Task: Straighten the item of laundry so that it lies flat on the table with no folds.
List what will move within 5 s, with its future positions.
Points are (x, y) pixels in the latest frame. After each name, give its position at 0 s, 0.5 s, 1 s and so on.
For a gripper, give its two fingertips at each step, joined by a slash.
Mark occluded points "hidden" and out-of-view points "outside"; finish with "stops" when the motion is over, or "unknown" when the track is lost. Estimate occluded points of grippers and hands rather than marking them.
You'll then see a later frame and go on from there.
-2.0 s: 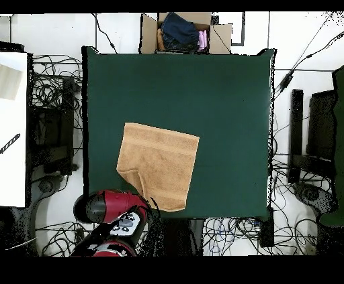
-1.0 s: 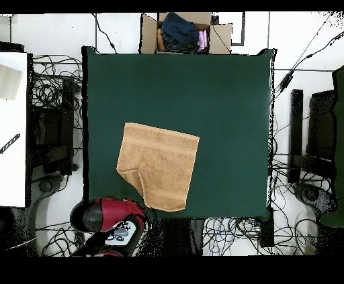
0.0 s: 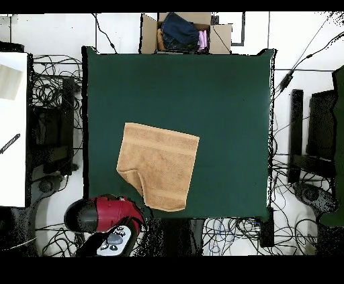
gripper: (117, 199)/(127, 198) (120, 197)/(130, 196) (122, 193)/(132, 193) (123, 187)/(133, 187) (121, 183)/(131, 183) (121, 178)/(131, 178) (121, 173)/(131, 173) (122, 170)/(133, 169) (129, 169)/(140, 169) (133, 167)/(144, 167) (134, 166)/(145, 166)

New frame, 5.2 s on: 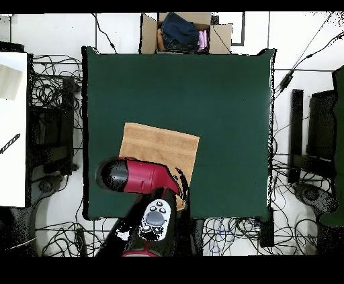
gripper: (137, 165)/(147, 165) (142, 163)/(153, 163) (141, 163)/(152, 163) (136, 164)/(147, 163) (138, 164)/(148, 163) (144, 166)/(154, 165) (147, 170)/(157, 169) (145, 170)/(155, 169) (147, 169)/(157, 168) (150, 174)/(160, 173) (151, 180)/(160, 180)

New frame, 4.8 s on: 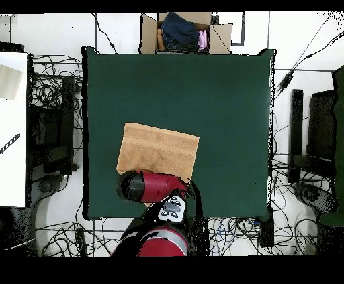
gripper: (151, 178)/(160, 178) (150, 183)/(160, 182) (149, 186)/(159, 185) (145, 185)/(154, 184) (143, 185)/(153, 184) (142, 185)/(152, 184) (138, 186)/(148, 185) (135, 188)/(144, 187) (131, 194)/(141, 193) (128, 201)/(137, 200) (124, 208)/(133, 207)

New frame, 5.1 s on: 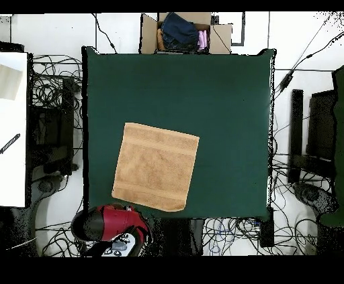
gripper: (124, 208)/(133, 207) (128, 202)/(138, 202) (130, 201)/(140, 201) (129, 199)/(139, 199) (128, 195)/(138, 195) (126, 191)/(137, 191) (127, 187)/(137, 187) (126, 180)/(136, 180) (126, 174)/(137, 173) (131, 170)/(142, 170) (131, 170)/(142, 170)

